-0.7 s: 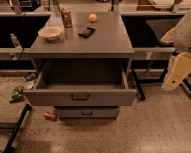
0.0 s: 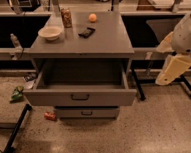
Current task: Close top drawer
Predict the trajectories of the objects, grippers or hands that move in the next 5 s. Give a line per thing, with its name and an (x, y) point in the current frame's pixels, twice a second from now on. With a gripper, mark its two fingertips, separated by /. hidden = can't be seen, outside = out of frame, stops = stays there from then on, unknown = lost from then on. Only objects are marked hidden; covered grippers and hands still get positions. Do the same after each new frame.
gray drawer with black handle: (81, 82) (81, 82) (81, 82) (81, 82) (81, 82) (81, 82) (81, 81) (81, 80) (81, 77) (82, 74) (82, 72)
robot gripper with yellow fingers: (157, 50)/(158, 83) (131, 78)/(132, 88) (119, 90)/(119, 93) (113, 94)/(113, 97) (107, 98)/(107, 101) (105, 101)/(105, 104) (104, 99)/(104, 102) (103, 96)/(103, 99) (103, 91)/(103, 94) (104, 86)/(104, 89) (104, 82)/(104, 85)

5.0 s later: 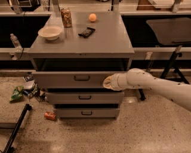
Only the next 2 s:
robot gripper with yellow fingers: (104, 82)/(104, 85) (104, 82)/(104, 85) (106, 83)/(106, 86) (108, 85)/(108, 88) (110, 87)/(110, 89)

